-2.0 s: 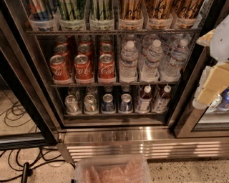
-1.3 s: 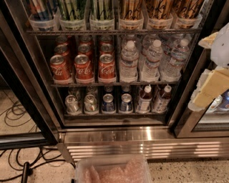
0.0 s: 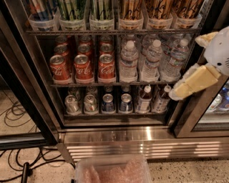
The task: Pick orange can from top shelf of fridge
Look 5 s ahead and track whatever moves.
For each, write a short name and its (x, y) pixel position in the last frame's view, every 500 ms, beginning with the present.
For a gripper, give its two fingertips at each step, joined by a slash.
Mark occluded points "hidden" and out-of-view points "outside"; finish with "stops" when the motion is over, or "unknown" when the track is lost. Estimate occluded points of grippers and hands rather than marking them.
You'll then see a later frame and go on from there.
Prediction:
gripper: (171, 96)/(196, 39) (168, 93)/(194, 39) (164, 88)/(194, 35) (159, 82)/(195, 30) (155, 76)/(196, 25) (142, 63)/(193, 22) (136, 49)/(193, 14) (135, 39)/(190, 8) (136, 33)/(183, 7) (143, 25)/(177, 6) (146, 23)/(177, 5)

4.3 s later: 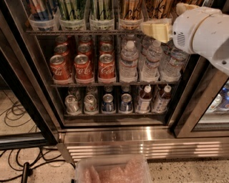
gripper: (142, 27)/(177, 6) (145, 23)/(177, 5) (147, 23)/(179, 5) (145, 21)/(177, 4) (142, 19)/(174, 4) (143, 18)/(175, 3) (143, 16)/(175, 2) (144, 15)/(176, 2) (144, 12)/(175, 1) (144, 9)/(174, 0) (146, 9)/(173, 0)

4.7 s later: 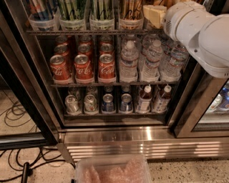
orange LaCroix can: (159, 10) (160, 10) (160, 10) (160, 9) (159, 6) (159, 6) stops
gripper: (144, 9)/(174, 0) (147, 9)/(173, 0) (147, 9)/(172, 0) (147, 7)/(172, 0) (147, 2)/(172, 0) (146, 1)/(171, 0) (147, 0)/(172, 0) (147, 0)/(172, 0) (146, 0)/(172, 0) stops

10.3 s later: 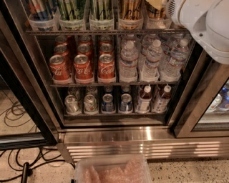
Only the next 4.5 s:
gripper: (145, 0)/(171, 0) (145, 0)/(171, 0) (145, 0)/(171, 0) (146, 0)/(171, 0) (146, 0)/(171, 0) (144, 0)/(170, 0) (143, 0)/(169, 0) (141, 0)/(167, 0) stops

